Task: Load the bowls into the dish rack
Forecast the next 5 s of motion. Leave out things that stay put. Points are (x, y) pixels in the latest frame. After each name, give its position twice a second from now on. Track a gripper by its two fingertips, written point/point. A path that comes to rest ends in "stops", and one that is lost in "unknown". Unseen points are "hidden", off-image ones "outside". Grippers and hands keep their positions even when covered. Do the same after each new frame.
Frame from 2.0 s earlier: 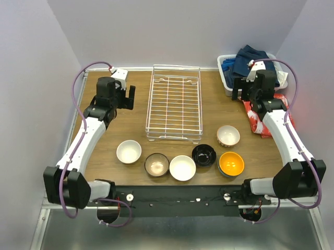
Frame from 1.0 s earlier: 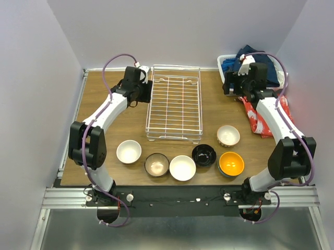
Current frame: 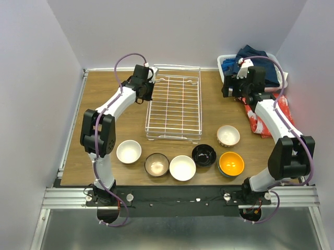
white wire dish rack: (174, 103) (175, 100) (174, 98) (173, 95) (171, 95) (169, 94) (172, 89) (178, 84) stops
robot's left gripper: (150, 97)/(150, 97) (152, 91)/(152, 91) (155, 81)/(155, 81) (152, 70)/(157, 76) (140, 70)/(140, 70) (135, 100)/(135, 100) (133, 90)/(133, 90) (128, 85)/(128, 85) (122, 88)/(122, 88) (103, 87)/(118, 91) (113, 97)/(128, 102)
robot's right gripper: (223, 90)/(239, 88) (223, 90)/(239, 88) (221, 92)/(236, 88) (214, 79)/(228, 75) (205, 78)/(214, 74) (207, 81)/(207, 81) (213, 86)/(213, 86) (217, 88)/(217, 88) (218, 92)/(218, 92) (213, 88)/(225, 87) (218, 122)/(229, 112)

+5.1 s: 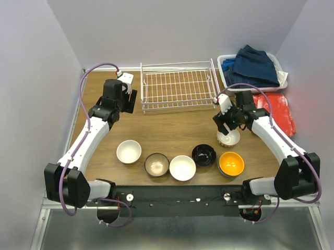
white bowl with dark stripes: (228, 136) (228, 136) (228, 136) (228, 136) (228, 136) (229, 135) (214, 115) (184, 78) (171, 71) (169, 67) (169, 70)
robot's left gripper: (116, 99)/(131, 103) (116, 100)/(131, 104) (115, 102)/(129, 106) (111, 102)/(126, 105) (108, 103)/(123, 106) (108, 104)/(123, 107) (109, 96)/(125, 99) (122, 85)/(135, 87) (127, 87)/(139, 88) (130, 83)/(142, 84) (133, 85)/(145, 86)
robot's right gripper: (219, 130)/(229, 120) (219, 137)/(226, 130) (216, 131)/(222, 128) (216, 132)/(222, 131) (214, 136)/(219, 135) (218, 135)/(218, 135) (214, 118)/(214, 118) (183, 78)/(183, 78) (172, 70)/(172, 70) stops

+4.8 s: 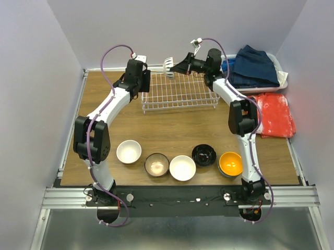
white bowl with dark stripes: (169, 68) (169, 73) (167, 73) (173, 73) (179, 75) (189, 81) stops
robot's left gripper: (134, 85)/(145, 86) (136, 91)/(142, 92) (139, 92)/(139, 92) (142, 91)/(142, 91) (143, 91)/(143, 91) (140, 90)/(140, 90) (137, 77)/(147, 79) (129, 70)/(143, 73) (125, 93)/(139, 97) (123, 95)/(137, 99) (126, 97)/(141, 103)
robot's right gripper: (170, 69)/(170, 69) (169, 75)/(169, 75) (168, 75)/(168, 75) (175, 75)/(175, 75) (181, 76)/(183, 76) (193, 77)/(195, 78) (197, 71)/(201, 70) (216, 120)/(218, 113) (216, 143)/(215, 135) (208, 158)/(205, 153) (200, 153)/(198, 146)

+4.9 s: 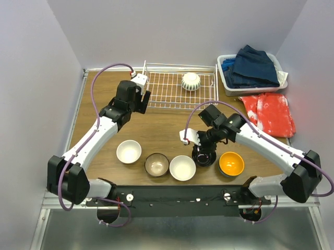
red bowl with white interior: (183, 168) (183, 168) (183, 168) (183, 168) (183, 168) (180, 167) (168, 132) (163, 88) (170, 72) (167, 70) (169, 72)
robot's left gripper: (127, 97)/(142, 103) (100, 94)/(117, 97) (87, 96)/(106, 96) (88, 101)/(106, 101) (87, 102)/(106, 101) (88, 102)/(106, 102) (91, 98)/(109, 98) (111, 89)/(126, 93) (123, 83)/(135, 86) (130, 79)/(141, 81) (133, 80)/(144, 82)
robot's right gripper: (200, 153)/(199, 147) (191, 165)/(187, 156) (191, 181)/(186, 172) (188, 183)/(183, 175) (186, 182)/(183, 178) (186, 177)/(186, 177) (177, 156)/(177, 156) (160, 89)/(160, 89) (171, 69)/(171, 69) (169, 68)/(169, 68) (172, 72)/(172, 72)

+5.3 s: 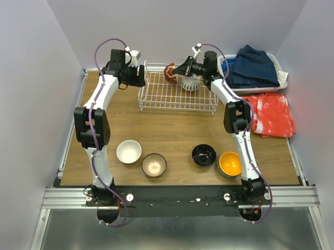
white bowl with dark stripes: (191, 82) (191, 82) (194, 82) (198, 82) (204, 82) stops
red bowl with white interior: (171, 73) (173, 74) (177, 74) (182, 74) (173, 74) (173, 75) (177, 77) (178, 78) (181, 78) (180, 78) (183, 80)
robot's left gripper: (134, 82)/(145, 84) (135, 83)/(145, 85) (136, 83)/(146, 85) (137, 82)/(148, 84) (139, 80)/(149, 82) (143, 75)/(154, 77) stops
robot's right gripper: (173, 72)/(173, 72) (174, 72)/(174, 72) (177, 73)/(177, 73) (183, 74)/(184, 75) (200, 70)/(201, 71) (196, 61)/(199, 60) (175, 88)/(177, 84) (178, 88)/(181, 83) (177, 86)/(177, 86) (177, 75)/(177, 75) (184, 74)/(184, 74)

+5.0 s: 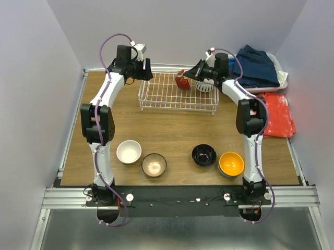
red bowl with white interior: (183, 80) (190, 79) (192, 79) (192, 79) (193, 80) (199, 80) (207, 79) stops
robot's left gripper: (141, 74)/(152, 76) (148, 74)/(152, 76) (166, 75)/(166, 75) (176, 84)/(176, 84) (184, 78)/(184, 78) (188, 78)/(188, 78) (200, 81)/(200, 81) (190, 79)/(194, 81) (156, 65)/(168, 71) (136, 113)/(148, 119) (109, 119)/(122, 123)
robot's right gripper: (184, 74)/(184, 74) (191, 74)/(191, 74) (194, 74)/(194, 74) (194, 75)/(194, 75) (195, 75)/(195, 75) (200, 73)/(202, 75) (214, 65)/(220, 66) (214, 71)/(219, 72) (213, 93)/(219, 88) (200, 149)/(200, 140) (173, 165)/(169, 156)

